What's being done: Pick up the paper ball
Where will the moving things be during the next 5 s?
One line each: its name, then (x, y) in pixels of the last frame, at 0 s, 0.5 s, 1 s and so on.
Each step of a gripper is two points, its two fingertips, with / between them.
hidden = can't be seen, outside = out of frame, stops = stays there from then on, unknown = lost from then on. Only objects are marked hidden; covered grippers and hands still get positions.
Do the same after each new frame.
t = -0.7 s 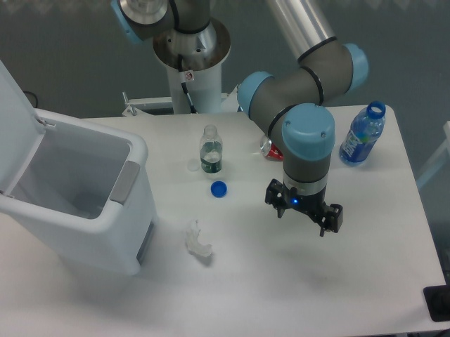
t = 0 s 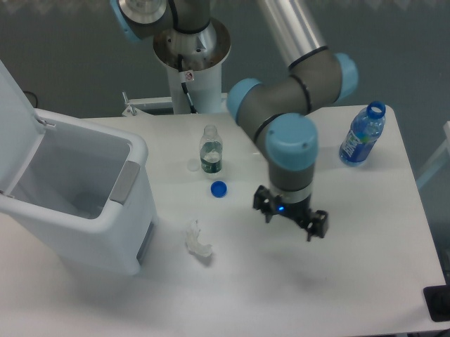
crumpled white paper ball: (198, 243) (198, 243) (198, 243) hidden hidden (198, 243) (198, 243) (198, 243) (197, 244) (210, 249) (254, 250)
gripper: (312, 234)/(274, 217) (262, 254)/(228, 234) (219, 251)/(195, 224) (194, 253)/(177, 221) (200, 259)/(184, 226) (205, 255)/(188, 223) (205, 254)/(188, 223) (201, 251)/(184, 220) (193, 240)/(193, 240) (205, 249)/(205, 249) (248, 261)/(248, 261)

